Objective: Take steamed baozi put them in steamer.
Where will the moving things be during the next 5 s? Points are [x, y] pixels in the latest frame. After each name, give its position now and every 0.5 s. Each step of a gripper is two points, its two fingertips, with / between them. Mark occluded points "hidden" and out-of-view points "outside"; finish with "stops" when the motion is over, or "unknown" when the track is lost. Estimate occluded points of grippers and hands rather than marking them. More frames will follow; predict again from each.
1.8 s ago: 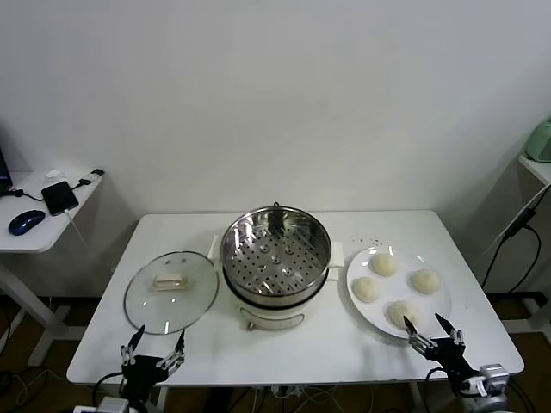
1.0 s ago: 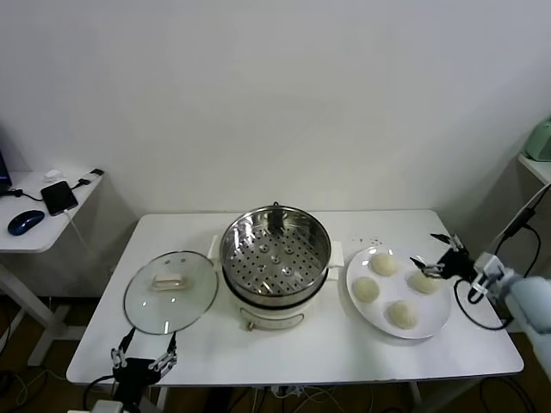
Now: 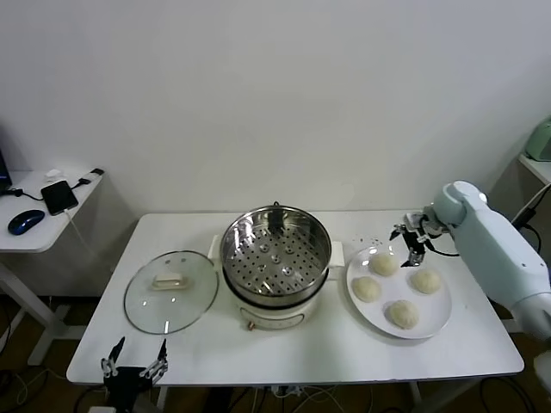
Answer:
white baozi: [385, 264] [385, 264] [385, 264] [386, 264] [383, 243] [328, 211] [286, 200] [270, 220] [268, 232] [272, 233] [273, 232]
robot's left gripper: [123, 339]/[164, 340] [123, 342]/[163, 342] [125, 343]/[165, 344] [129, 342]/[169, 343] [130, 340]/[170, 342] [122, 332]/[164, 333] [115, 334]/[157, 333] stops
robot's right gripper: [388, 247]/[398, 274] [382, 253]/[391, 278] [383, 254]/[391, 280] [387, 256]/[393, 275] [373, 223]/[378, 241] [310, 185]/[320, 201] [269, 201]/[286, 212] [261, 221]/[280, 228] [263, 227]/[281, 234] [261, 229]/[289, 238] [272, 204]/[299, 221]

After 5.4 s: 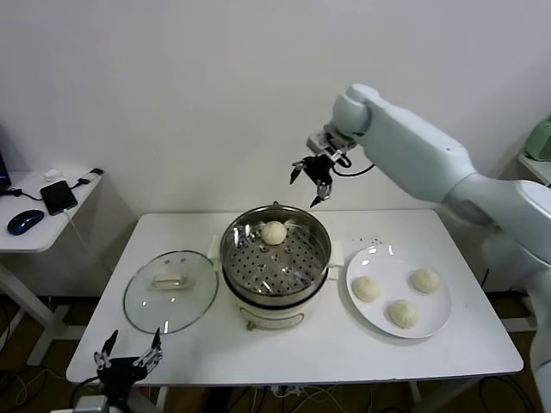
white baozi: [366, 288] [366, 288] [366, 288] [366, 288] [366, 288] [366, 288] [366, 287] [368, 279] [362, 245] [322, 217] [275, 230]
robot's left gripper: [114, 333]/[156, 331] [113, 330]/[154, 327] [114, 331]/[155, 328] [115, 336]/[156, 333] [116, 338]/[156, 335] [115, 339]/[156, 336] [117, 338]/[157, 335] [119, 337]/[159, 334] [121, 328]/[161, 325] [121, 324]/[161, 321] [124, 319]/[163, 316]
robot's right gripper: [305, 180]/[320, 207] [366, 199]/[371, 227] [380, 251]/[386, 280] [374, 273]/[381, 301] [367, 274]/[375, 301] [364, 278]/[371, 305] [362, 279]/[368, 304] [367, 276]/[371, 290] [363, 234]/[367, 249] [308, 207]/[311, 222] [265, 234]/[267, 250]

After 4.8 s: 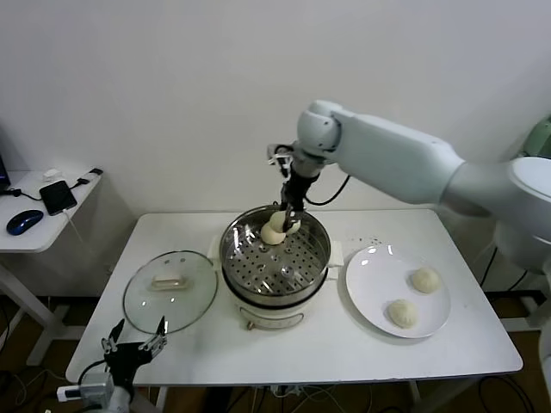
white baozi: [285, 222] [260, 243] [247, 254] stops
white baozi: [402, 313] [402, 313] [402, 313] [402, 313] [402, 313] [402, 313] [402, 313] [402, 313] [402, 313] [402, 310] [401, 290]
robot's left gripper: [121, 323]/[161, 319] [124, 319]/[163, 315] [123, 318]/[162, 314] [124, 317]/[163, 313] [121, 320]/[160, 316] [115, 331]/[154, 325] stops
robot's right gripper: [277, 224]/[280, 239] [254, 245]/[255, 261] [248, 246]/[248, 268] [258, 228]/[259, 256] [333, 207]/[342, 236] [388, 259]/[402, 288] [396, 292]/[411, 322] [393, 298]/[407, 327] [396, 298]/[409, 328] [398, 304]/[407, 325] [396, 281]/[402, 298]

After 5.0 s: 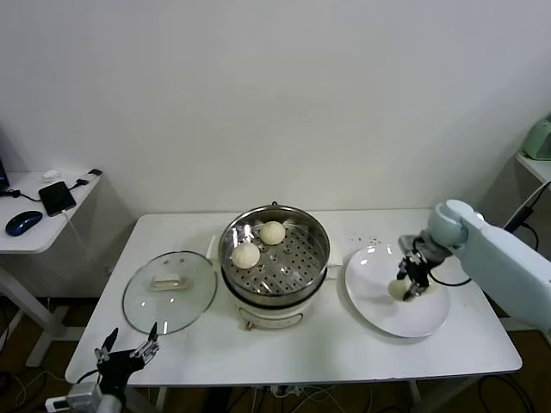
white baozi: [401, 290] [339, 245] [298, 241] [282, 259] [274, 273] [270, 278] stops
robot's left gripper: [115, 331]/[154, 325] [108, 323]/[148, 316] [101, 317]/[141, 309] [101, 316]/[141, 308] [102, 314]/[142, 306] [104, 313]/[144, 306] [110, 311]/[149, 304] [115, 307]/[154, 300] [116, 315]/[154, 308] [114, 321]/[153, 314] [114, 322]/[152, 315]
robot's right gripper: [396, 281]/[402, 298] [334, 223]/[344, 238] [284, 243]/[304, 252] [272, 270]/[292, 270] [264, 282]/[284, 279] [260, 275]/[292, 274] [292, 220]/[323, 236] [379, 212]/[393, 240] [407, 243]/[417, 271] [416, 255]/[426, 283] [422, 267]/[432, 294]

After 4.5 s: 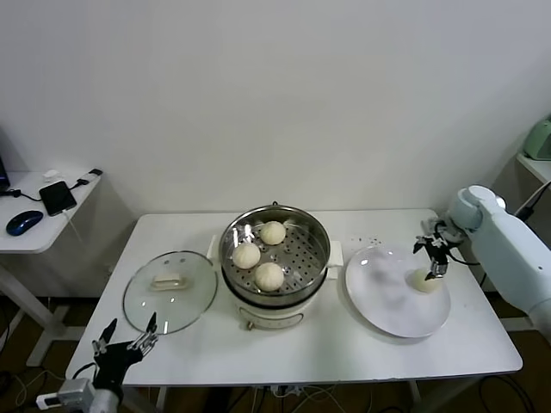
white baozi: [424, 281] [424, 281] [424, 281] [409, 272] [371, 251] [332, 230] [306, 228] [301, 248] [302, 252] stops
robot's left gripper: [114, 321]/[153, 314] [114, 322]/[152, 315] [115, 324]/[153, 317] [115, 324]/[153, 318] [114, 322]/[153, 316] [107, 317]/[147, 311] [107, 315]/[147, 309] [108, 314]/[148, 308] [109, 314]/[149, 308] [107, 308]/[147, 301] [114, 286]/[153, 281]
robot's right gripper: [416, 255]/[426, 283] [422, 267]/[432, 294] [419, 268]/[429, 295] [420, 273]/[427, 293] [404, 247]/[409, 264] [337, 202]/[339, 220] [301, 224]/[304, 242] [299, 243]/[300, 261] [302, 240]/[303, 265] [294, 203]/[291, 231] [314, 155]/[294, 177]

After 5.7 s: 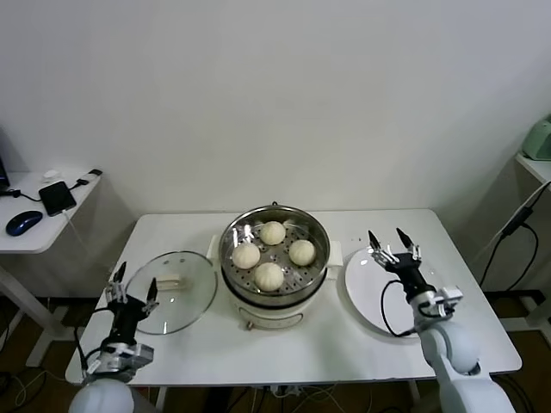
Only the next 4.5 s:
glass lid with cream handle: [170, 292] [170, 292] [170, 292] [170, 291] [170, 291] [170, 291] [169, 293] [159, 296] [178, 273] [197, 251]
robot's left gripper: [115, 267]/[150, 279] [150, 266]/[163, 286] [155, 266]/[162, 287] [154, 261]/[160, 282] [155, 255]/[162, 276] [153, 250]/[161, 271] [156, 263]/[159, 272] [151, 269]/[153, 271] [115, 254]/[117, 256] [128, 227]/[130, 230]
robot's right gripper: [399, 229]/[370, 230] [414, 252]/[385, 251] [414, 259]/[386, 257] [416, 265]/[388, 262] [416, 268]/[388, 265] [415, 270]/[387, 267] [415, 273]/[387, 270] [417, 270]/[388, 267] stops

